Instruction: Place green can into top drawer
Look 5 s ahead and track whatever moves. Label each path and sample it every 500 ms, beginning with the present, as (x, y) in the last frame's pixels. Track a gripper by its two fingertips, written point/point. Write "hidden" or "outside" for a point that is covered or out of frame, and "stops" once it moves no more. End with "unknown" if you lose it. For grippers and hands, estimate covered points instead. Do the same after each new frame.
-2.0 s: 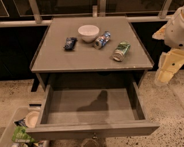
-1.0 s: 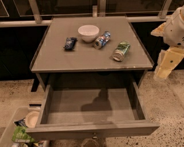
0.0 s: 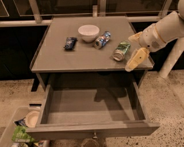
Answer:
robot gripper with yellow fingers: (127, 70)/(129, 39) (114, 69)/(120, 37) (109, 68)/(117, 37) (106, 67)/(115, 38) (106, 66)/(115, 39) (106, 64)/(115, 38) (106, 64)/(115, 38) (110, 54)/(119, 29) (109, 58)/(118, 33) (109, 60)/(119, 35) (111, 57)/(120, 32)

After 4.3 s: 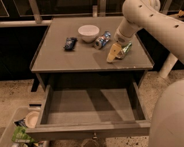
green can: (123, 49) (123, 49) (124, 49) (124, 48) (123, 48) (123, 48) (124, 48) (124, 48) (124, 47) (125, 46) (125, 44)
robot gripper with yellow fingers: (109, 61)/(118, 36) (110, 58)/(119, 33) (112, 56)/(120, 31) (115, 55)/(123, 30) (120, 54)/(126, 28) (118, 56)/(125, 30) (116, 58)/(124, 32) (116, 58)/(123, 35) (117, 57)/(122, 39) (118, 55)/(121, 43) (118, 53)/(121, 42)

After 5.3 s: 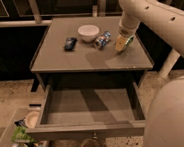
green can: (124, 42) (126, 32) (132, 28) (130, 39) (127, 49) (126, 50) (126, 50) (132, 64) (133, 77) (131, 89) (128, 94)
robot gripper with yellow fingers: (118, 51)/(120, 40) (119, 41)/(122, 31) (125, 36)/(126, 26) (124, 47)/(126, 36) (124, 58)/(125, 45) (123, 59)/(124, 46) (124, 62)/(124, 47) (129, 80)/(128, 62) (130, 94)/(128, 74) (128, 102)/(127, 85) (125, 106)/(125, 90)

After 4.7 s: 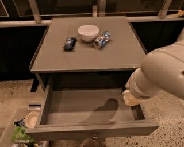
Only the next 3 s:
green can: (131, 92) (127, 96) (125, 97) (125, 97) (125, 97) (124, 101) (120, 111)
robot gripper with yellow fingers: (127, 105)/(127, 88) (124, 106)/(124, 91) (122, 107)/(123, 92) (122, 107)/(123, 92) (122, 107)/(123, 91) (122, 109)/(123, 87) (122, 118)/(126, 78)

